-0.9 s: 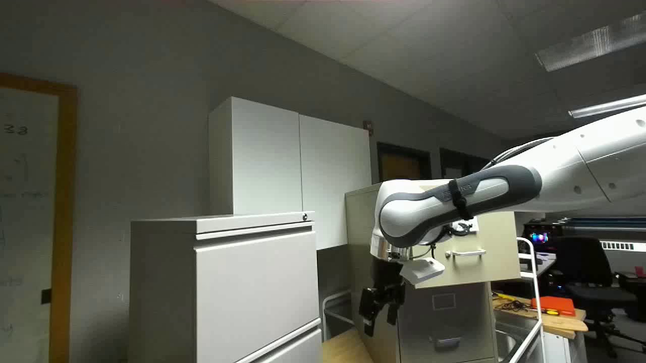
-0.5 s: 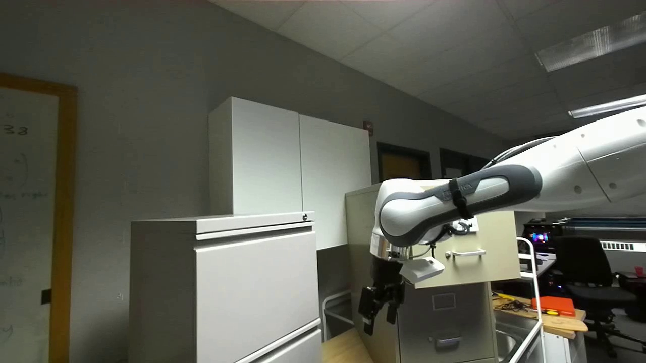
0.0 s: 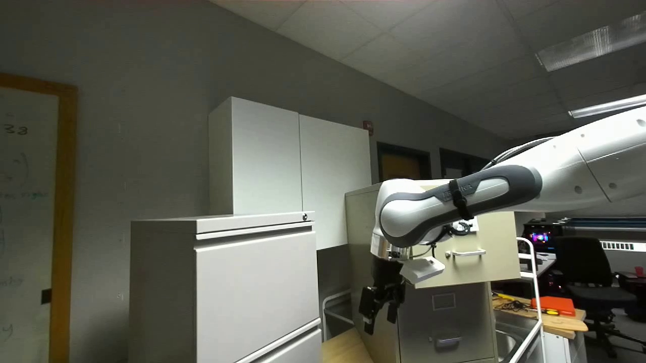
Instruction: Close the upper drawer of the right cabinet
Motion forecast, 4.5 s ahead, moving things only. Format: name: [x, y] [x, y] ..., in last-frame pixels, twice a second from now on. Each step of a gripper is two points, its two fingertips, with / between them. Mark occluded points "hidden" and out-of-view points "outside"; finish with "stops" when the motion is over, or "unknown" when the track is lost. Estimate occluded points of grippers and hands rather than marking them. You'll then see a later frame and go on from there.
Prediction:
beige filing cabinet drawer: [456, 234] [456, 234] [456, 234] [456, 234] [456, 234] [452, 233] [448, 233] [443, 232] [440, 231] [438, 230]
gripper: [391, 322]/[370, 332] [393, 305]/[374, 314] [413, 290]/[405, 292] [433, 269]/[432, 269] [433, 240]/[433, 240] [433, 235]/[433, 235] [426, 234]/[426, 234] [418, 232]/[418, 232] [414, 231]/[414, 231] [411, 230]/[411, 230]

